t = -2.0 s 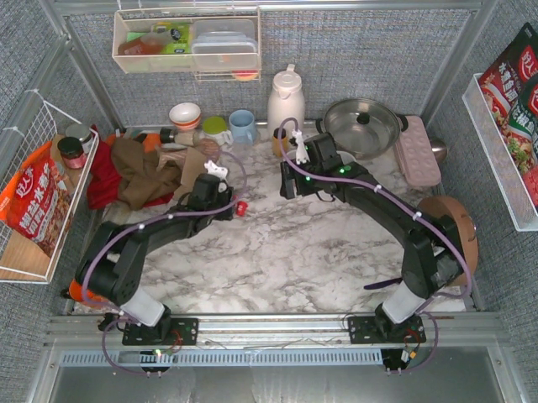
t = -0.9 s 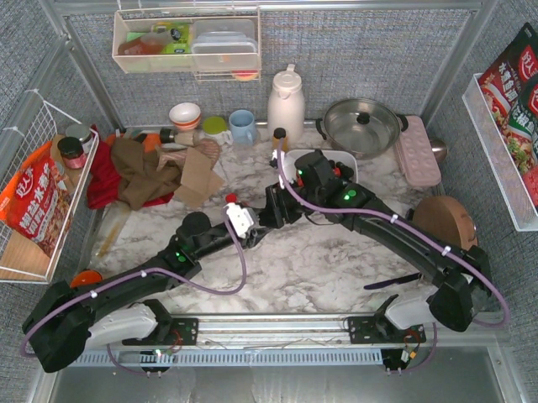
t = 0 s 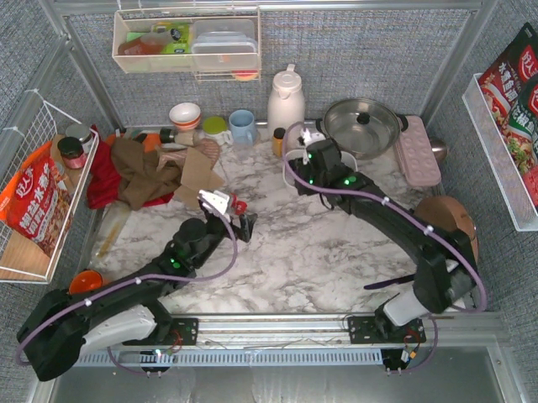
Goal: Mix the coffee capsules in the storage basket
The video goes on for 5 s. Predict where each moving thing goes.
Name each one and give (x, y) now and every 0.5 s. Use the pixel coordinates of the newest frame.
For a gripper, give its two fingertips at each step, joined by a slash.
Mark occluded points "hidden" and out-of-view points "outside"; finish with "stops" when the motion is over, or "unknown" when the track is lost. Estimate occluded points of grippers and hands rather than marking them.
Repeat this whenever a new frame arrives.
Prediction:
red coffee capsule: (241, 207) hidden hidden hidden (253, 210) hidden hidden hidden (272, 215) hidden (314, 181)
robot's left gripper: (230, 201)/(257, 213) (223, 209)/(247, 210) (234, 207)/(249, 208) (237, 209)/(246, 210) (246, 211)/(253, 213) (270, 211)/(276, 218) (274, 208)/(280, 215) (275, 208)/(281, 215) (264, 199)/(285, 223) (230, 210)/(257, 222) (206, 215)/(235, 219)
robot's right gripper: (297, 184)/(304, 182) (311, 158)/(328, 156) (310, 179)/(328, 176) (302, 185)/(320, 181) (293, 191)/(310, 186) (268, 205)/(284, 200) (268, 213)/(283, 207) (268, 214)/(278, 210) (270, 211)/(278, 209) (300, 182)/(311, 180) (314, 163)/(332, 162)

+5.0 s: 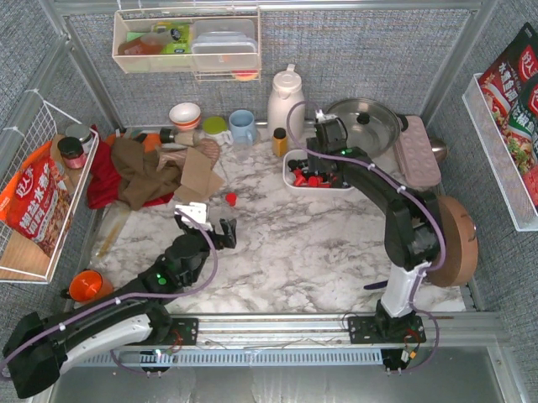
red coffee capsule: (230, 199) (230, 199) hidden hidden hidden hidden (243, 196) (263, 201) (269, 206) stops
robot's left gripper: (206, 215)/(235, 219) (198, 207)/(227, 203) (223, 195)/(243, 193) (224, 199)/(239, 198) (225, 199)/(238, 198) (226, 199)/(237, 198) (236, 196)/(247, 198) (264, 197)/(272, 207) (270, 201)/(278, 212) stops
robot's right gripper: (314, 163)/(332, 161) (316, 184)/(338, 182) (316, 195)/(337, 192) (313, 194)/(334, 192) (311, 196)/(332, 193) (311, 196)/(332, 194) (306, 201)/(326, 196) (291, 202)/(311, 195) (275, 206)/(295, 199) (267, 208)/(284, 202) (264, 208)/(277, 204)

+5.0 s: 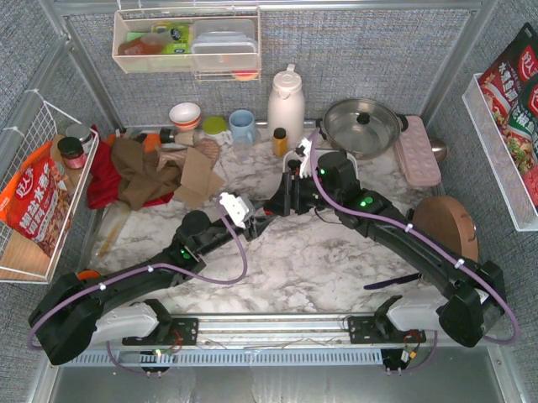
red coffee capsule: (268, 208) (269, 209) (288, 199) (307, 191) (326, 183) (327, 185) stops
robot's left gripper: (270, 202)/(278, 214) (268, 201)/(279, 215) (251, 206)/(271, 229) (212, 217)/(238, 227) (200, 226)/(225, 234) (199, 226)/(225, 233) (200, 226)/(226, 233) (198, 225)/(224, 230) (184, 228)/(210, 226) (177, 234)/(201, 229) (172, 234)/(198, 227)
robot's right gripper: (265, 208)/(277, 204) (267, 208)/(276, 205) (281, 198)/(293, 195) (314, 166)/(327, 165) (325, 173)/(337, 173) (307, 179)/(325, 181) (315, 180)/(336, 183) (330, 197)/(351, 199) (350, 214)/(379, 217) (356, 219)/(385, 222) (346, 207)/(373, 205)

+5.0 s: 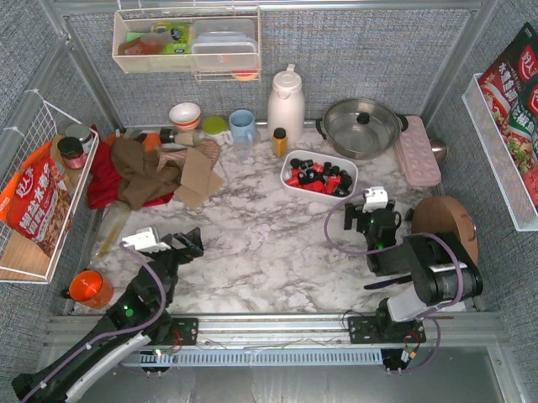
robot's left gripper: (172, 234)/(198, 227) (152, 224)/(183, 219) (146, 210)/(174, 206) (147, 202)/(174, 199) (132, 204)/(159, 195) (136, 203)/(163, 196) stops

